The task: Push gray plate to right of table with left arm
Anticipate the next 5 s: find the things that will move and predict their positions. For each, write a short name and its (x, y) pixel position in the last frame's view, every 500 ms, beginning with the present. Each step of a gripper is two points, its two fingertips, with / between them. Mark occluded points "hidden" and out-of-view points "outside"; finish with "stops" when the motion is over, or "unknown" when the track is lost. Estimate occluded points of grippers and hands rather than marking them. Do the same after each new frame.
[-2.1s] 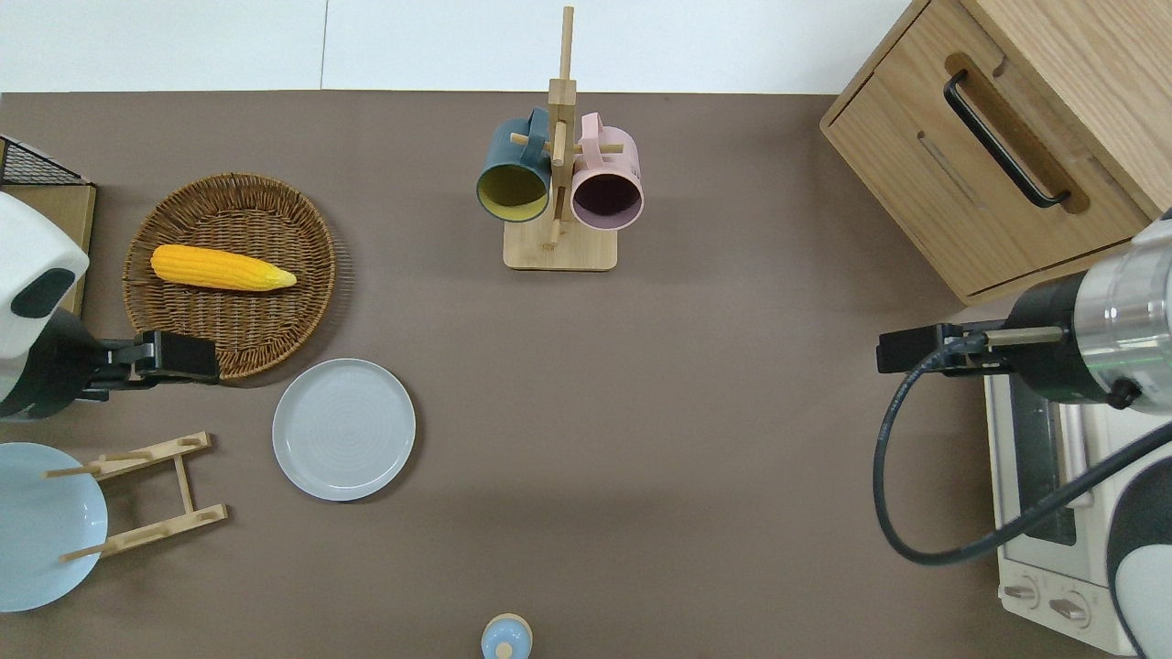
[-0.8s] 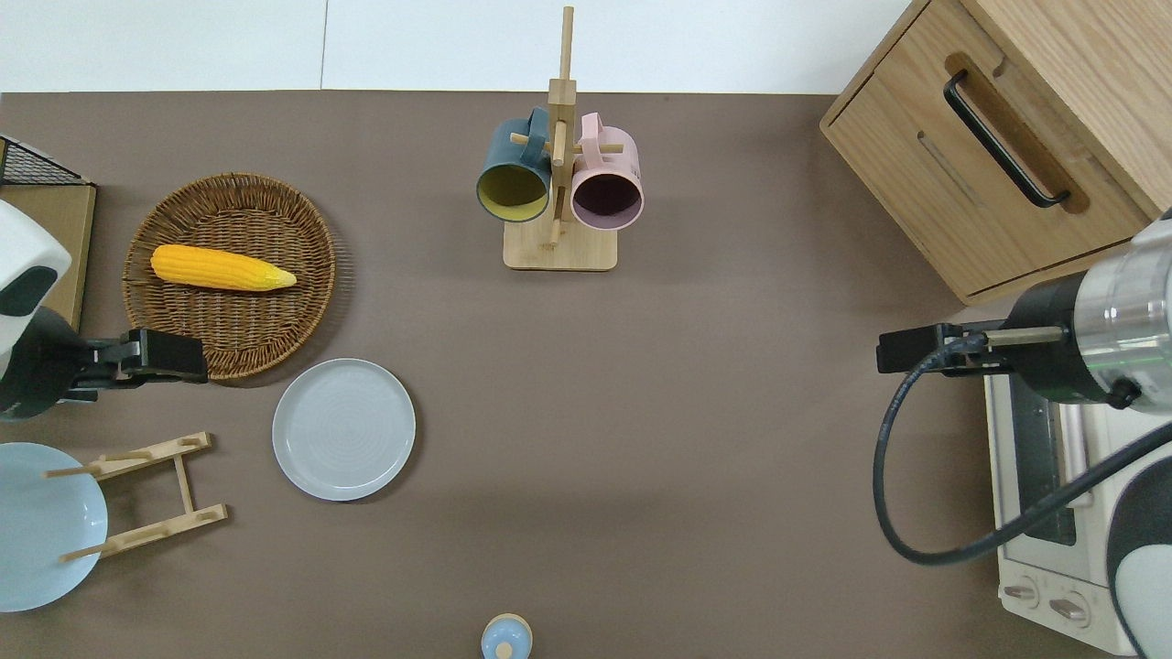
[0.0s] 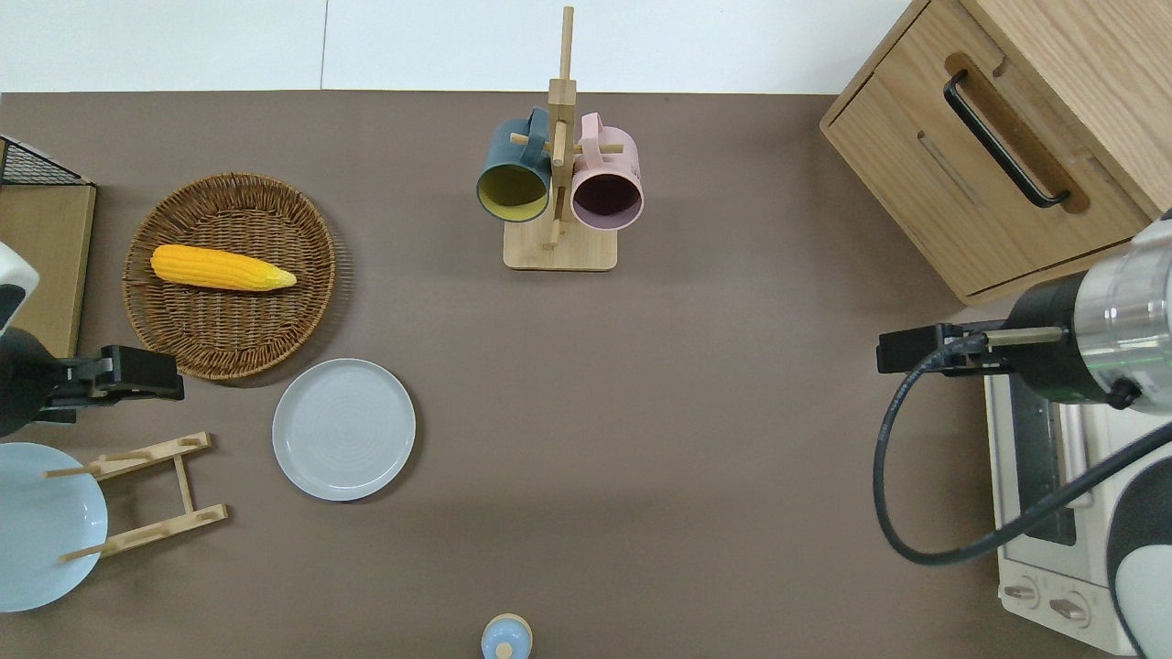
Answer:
gray plate: (344, 428) (344, 428) (344, 428) (344, 428) (344, 428) (344, 428) (346, 435) (349, 442) (352, 443) (364, 445) (390, 447)
robot's left gripper: (179, 390)/(78, 413) (229, 401)/(141, 421) (265, 418)/(187, 437) (290, 444)/(219, 461) (305, 462)/(240, 478) (312, 465)/(251, 478) (301, 469)/(279, 474) (295, 467)/(288, 469) (295, 464)/(292, 465) (306, 464)/(304, 464) (333, 464)/(330, 465)

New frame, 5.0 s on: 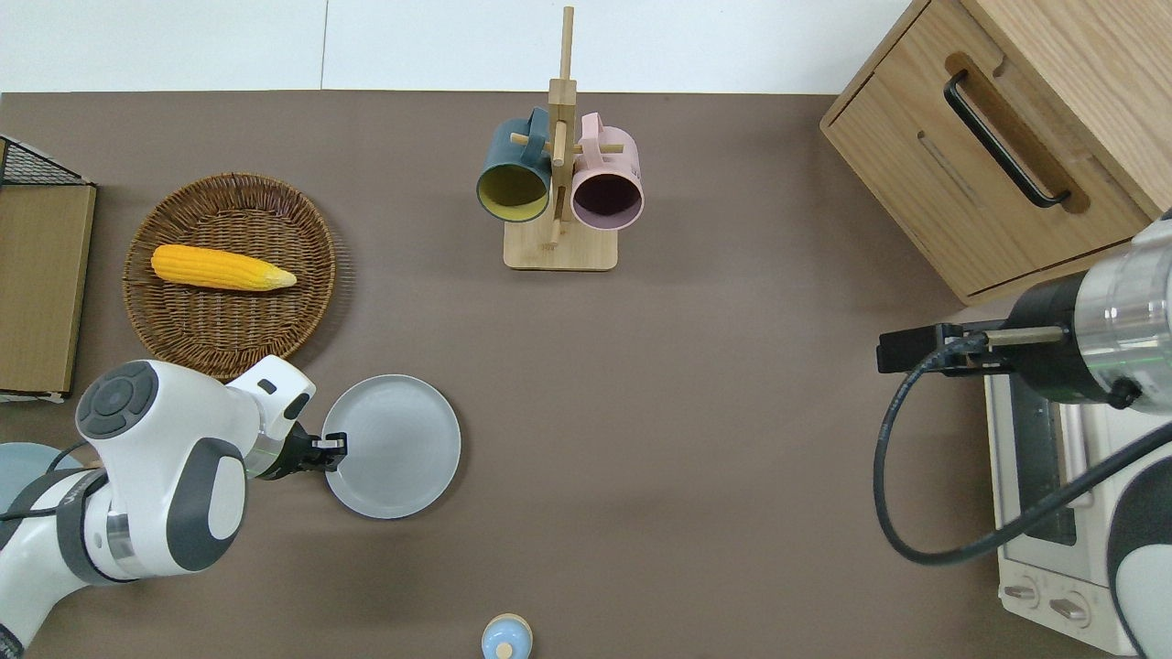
gray plate: (390, 447) (423, 445) (460, 442) (502, 439) (534, 439) (578, 446) (612, 451) (646, 456) (665, 451) (674, 447) (674, 447)
robot's left gripper: (333, 464)/(330, 465) (365, 464)/(363, 465) (399, 463)/(396, 464) (449, 462)/(446, 463) (474, 463)/(471, 464) (519, 470)/(516, 470) (561, 474)/(558, 475) (587, 479)/(585, 479) (607, 473)/(605, 474) (621, 466)/(604, 472) (624, 453)/(564, 473)

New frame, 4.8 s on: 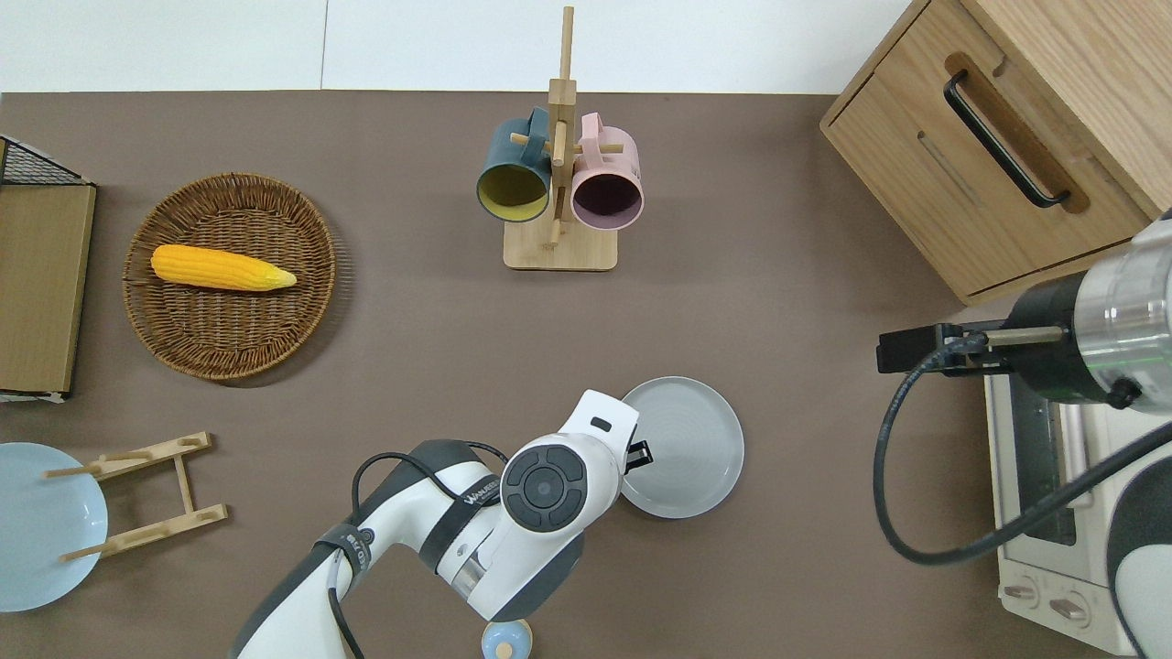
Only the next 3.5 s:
robot's left gripper: (628, 459)/(585, 475) (603, 441)/(539, 458) (535, 409)/(467, 425) (505, 385)/(435, 404) (470, 359)/(399, 379) (397, 339)/(321, 358) (324, 325)/(241, 344) (242, 316)/(148, 334)

